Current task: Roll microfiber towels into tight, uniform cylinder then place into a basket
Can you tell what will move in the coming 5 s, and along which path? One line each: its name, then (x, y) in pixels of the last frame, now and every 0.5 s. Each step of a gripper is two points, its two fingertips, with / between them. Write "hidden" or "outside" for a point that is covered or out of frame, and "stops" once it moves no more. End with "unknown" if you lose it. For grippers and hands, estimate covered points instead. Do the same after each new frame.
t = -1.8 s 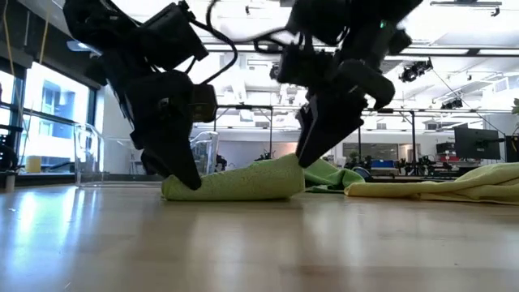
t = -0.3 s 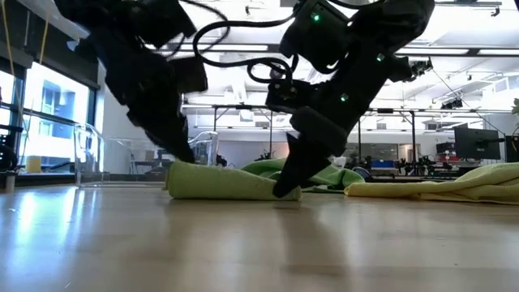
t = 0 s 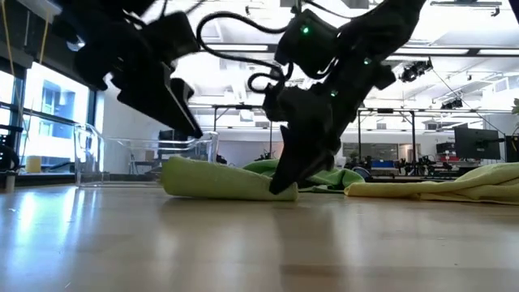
rolled light green towel: (227, 181) (226, 186) (233, 188) (233, 187) (233, 186) (232, 184) (231, 182) (231, 182) (239, 183) (251, 183) (241, 151)
robot's left gripper: (202, 122)/(194, 119) (206, 163)/(199, 170) (194, 190)/(192, 188) (194, 192)/(196, 187) (197, 191)/(199, 186) (198, 164)/(196, 162) (212, 127)/(208, 124) (235, 150)/(236, 155) (232, 185)/(235, 194) (227, 197)/(228, 199) (221, 168)/(221, 168)
robot's right gripper: (289, 219)/(291, 219) (288, 213)/(289, 215) (296, 180)/(295, 188) (292, 166)/(285, 160) (283, 184)/(276, 174) (284, 206)/(282, 202) (281, 205)/(284, 206) (282, 204)/(284, 207) (284, 204)/(286, 207) (310, 173)/(309, 178) (354, 150)/(348, 154)

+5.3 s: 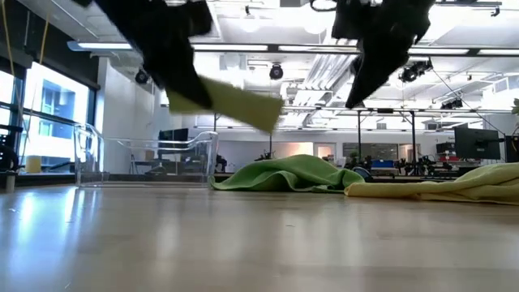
rolled light green towel: (225, 104) (177, 114) (152, 125) (158, 139) (163, 152) (165, 161) (159, 162) (155, 168) (152, 173) stops
robot's left gripper: (210, 95)/(211, 94) (147, 85)/(147, 85) (145, 124)/(145, 125) (155, 146)/(155, 146) (155, 151)/(155, 152) (153, 152)/(152, 152) (144, 154)/(144, 154) (148, 153)/(147, 153) (144, 152)/(141, 151) (163, 112)/(161, 108) (222, 60)/(225, 50)
robot's right gripper: (351, 101)/(348, 107) (352, 72)/(347, 78) (371, 106)/(366, 112) (383, 101)/(379, 108) (393, 128)/(393, 138) (397, 137)/(394, 141) stops

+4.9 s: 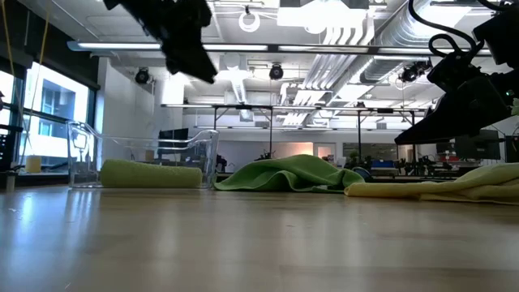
yellow towel: (458, 186) (458, 186) (458, 186) (458, 186) (458, 186) (457, 186) (448, 185) (403, 165) (360, 140) (341, 118) (337, 116)
robot's left gripper: (214, 71)/(216, 63) (232, 24)/(232, 6) outside outside outside outside outside (253, 14)/outside (290, 61)/(300, 52) (302, 55)/(310, 47) (307, 52)/(310, 45)
robot's right gripper: (397, 138)/(394, 141) (397, 138)/(394, 141) (384, 93)/(382, 106) (380, 119)/(385, 129) (419, 175)/(430, 177) (424, 192)/(436, 192) (415, 193)/(415, 193) (350, 113)/(350, 113) (340, 50)/(340, 50) (328, 16)/(328, 16) outside

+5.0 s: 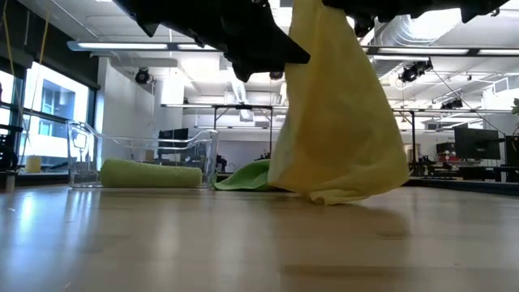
yellow towel: (337, 116) (321, 125) (294, 138) (281, 122) (259, 124) (223, 150) (196, 166) (185, 165) (201, 166) (249, 166) (314, 133)
robot's left gripper: (307, 52)/(310, 45) (305, 40)/(305, 40) (244, 71)/(244, 71) (272, 18)/(272, 18) outside (156, 42)/(156, 42) (91, 96)/(91, 96) (77, 96)/(77, 96) (105, 99)/(100, 98) (132, 68)/(121, 65) outside
robot's right gripper: outside (323, 0)/(322, 2) (330, 10)/(324, 19) (337, 57)/(329, 71) (355, 95)/(351, 106) (321, 65)/(316, 76) (310, 158)/(307, 162) (303, 174)/(299, 175) (294, 163)/(294, 163) (315, 120)/(315, 120) (326, 28)/(326, 28)

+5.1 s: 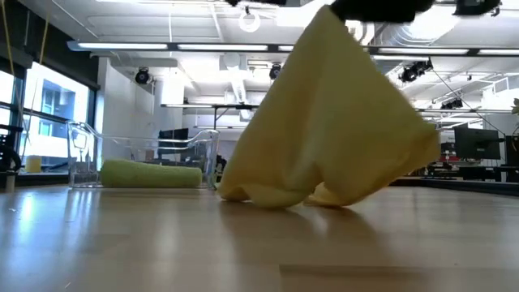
yellow towel: (326, 125) (319, 109) (336, 119) (338, 128) (341, 129) (317, 125) (271, 123) (225, 124) (177, 142) (155, 155) (156, 159)
robot's left gripper: outside outside outside (305, 8)/(305, 2) (313, 14)/outside (329, 36)/(329, 31) (278, 29)/(278, 29) (202, 45)/(202, 45) (142, 68)/(142, 68) (138, 90)/(138, 90) (143, 93)/(143, 93)
robot's right gripper: (328, 11)/(328, 11) outside outside (324, 4)/(324, 4) (323, 3)/(323, 3) (320, 7)/(320, 7) (328, 12)/(328, 12) (309, 73)/(307, 72) (327, 112)/(321, 110) (257, 107)/(259, 106) (243, 158)/(247, 151)

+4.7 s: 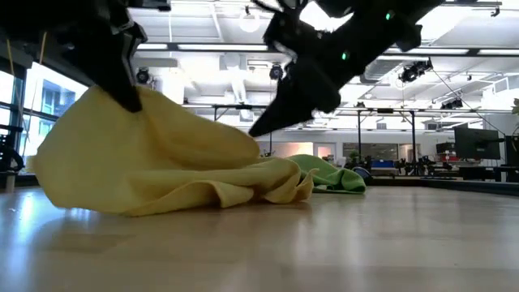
yellow towel: (154, 160) (157, 159) (163, 161) (196, 166) (221, 158) (231, 154) (239, 149) (245, 144) (256, 144) (270, 146) (279, 148)
robot's left gripper: (139, 95)/(139, 95) (144, 93)/(144, 93) (145, 94)/(145, 94) (185, 85)/(182, 84) (279, 40)/(282, 31) (288, 22)/(287, 4) (312, 2)/outside outside (247, 124)/(224, 113) (179, 88)/(131, 60) (311, 45)/(318, 36)
robot's right gripper: (250, 133)/(252, 130) (240, 160)/(245, 155) (242, 146)/(243, 146) (300, 131)/(300, 131) (296, 53)/(296, 53) (302, 39)/(302, 39) (318, 19)/(318, 19) (314, 17)/(314, 17) (310, 14)/(310, 14) (321, 1)/(321, 1) (332, 24)/(332, 24)

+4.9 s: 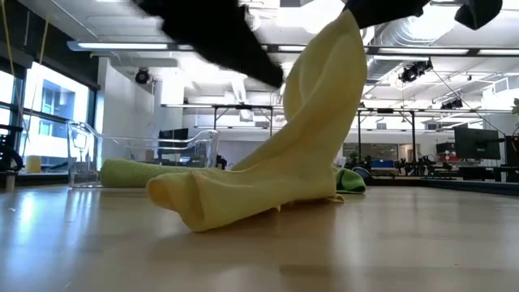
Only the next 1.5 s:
yellow towel: (281, 148) (275, 150) (270, 152) (265, 154)
robot's left gripper: (285, 65)/(288, 60) (344, 13)/outside (303, 71)/(307, 60) (261, 148)/(255, 147)
robot's right gripper: (334, 30)/(334, 30) (316, 16)/(316, 16) (310, 21)/(310, 21) (306, 20)/(306, 20)

